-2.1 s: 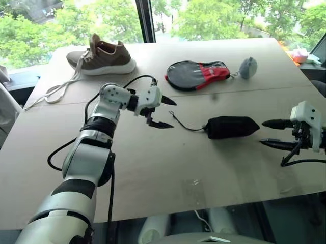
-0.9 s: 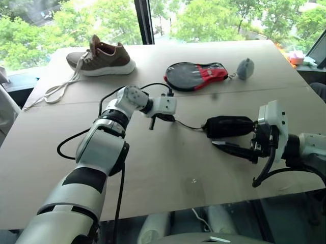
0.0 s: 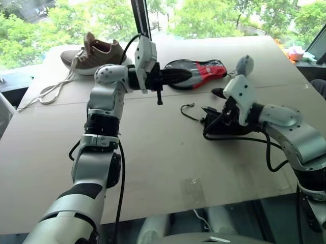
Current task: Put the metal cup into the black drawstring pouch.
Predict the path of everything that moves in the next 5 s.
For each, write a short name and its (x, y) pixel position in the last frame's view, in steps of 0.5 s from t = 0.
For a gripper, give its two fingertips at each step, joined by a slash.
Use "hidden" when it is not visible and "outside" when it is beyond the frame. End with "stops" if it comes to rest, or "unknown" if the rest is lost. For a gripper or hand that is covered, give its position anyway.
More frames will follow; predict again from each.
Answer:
black drawstring pouch: (229, 124) (226, 123) (220, 125) (218, 124) (206, 120) (186, 114) (182, 113) (186, 114) (221, 116) (225, 114) (223, 113)
left gripper: (193, 74)/(192, 76) (170, 84)/(170, 86) (132, 82)/(133, 84) (132, 100)/(133, 102) (134, 118)/(134, 120) (137, 120)/(138, 123) (142, 110)/(143, 112) (136, 112)/(137, 114) (136, 112)/(136, 114) (137, 112)/(138, 113) (142, 111)/(143, 113)
right gripper: (211, 91)/(201, 107) (187, 99)/(178, 112) (181, 106)/(172, 116) (177, 109)/(173, 114) (169, 98)/(168, 100) (173, 84)/(172, 86) (181, 97)/(179, 99) (173, 106)/(170, 114) (221, 108)/(214, 120) (212, 104)/(204, 114) (175, 94)/(173, 96)

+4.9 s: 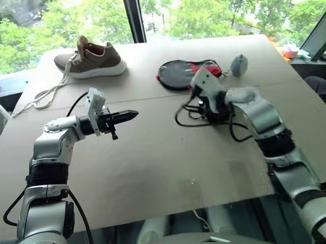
black drawstring pouch: (221, 112) (222, 113) (221, 113) (219, 110) (214, 103) (204, 100) (192, 99) (185, 102) (186, 100) stops
left gripper: (138, 112)/(139, 113) (142, 113)/(142, 115) (141, 115)/(141, 117) (141, 116)/(141, 118) (141, 116)/(141, 118) (153, 102)/(153, 103) (172, 77)/(173, 79) (182, 70)/(187, 90) (177, 69)/(185, 83) (181, 82)/(182, 84) (177, 75)/(183, 85)
right gripper: (192, 100)/(183, 107) (181, 98)/(177, 101) (188, 103)/(183, 109) (189, 103)/(186, 106) (180, 81)/(178, 83) (176, 57)/(175, 59) (176, 32)/(175, 34) (169, 35)/(168, 37) (169, 30)/(168, 32) (168, 31)/(167, 33) (166, 27)/(165, 30)

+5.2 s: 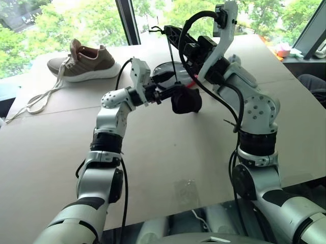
left gripper: (175, 73)/(184, 85) (178, 75)/(186, 89) (182, 81)/(185, 86) (181, 79)/(183, 84) (183, 88)/(184, 91) (186, 86)/(188, 89) (187, 84)/(190, 88) (187, 84)/(190, 88) (187, 84)/(190, 87) stops
right gripper: (166, 26)/(164, 29) (164, 25)/(162, 28) (162, 25)/(161, 28) (160, 26)/(158, 29) (169, 0)/(167, 0) (179, 74)/(172, 80) (177, 117)/(167, 123) (173, 110)/(164, 119) (166, 106)/(154, 113) (169, 110)/(167, 112) (195, 90)/(193, 92)

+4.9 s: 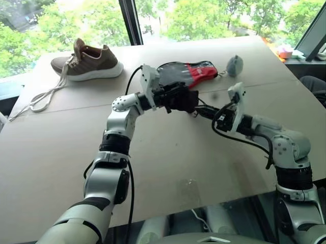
black drawstring pouch: (183, 100) (185, 97) (187, 90) (186, 89) (186, 90) (168, 70) (145, 46) (122, 21) (164, 77) (166, 104) (171, 116)
left gripper: (185, 83)/(187, 86) (188, 79)/(190, 83) (191, 71)/(193, 75) (189, 69)/(191, 74) (189, 70)/(191, 75) (186, 77)/(191, 83) (183, 85)/(190, 94) (180, 93)/(190, 104) (166, 96)/(176, 106) (148, 98)/(159, 107) (132, 103)/(144, 112)
right gripper: (196, 106)/(195, 108) (191, 24)/(188, 27) (195, 1)/(192, 2) (195, 0)/(193, 0) (195, 0)/(193, 0) outside outside outside outside outside (223, 69)/(205, 87)

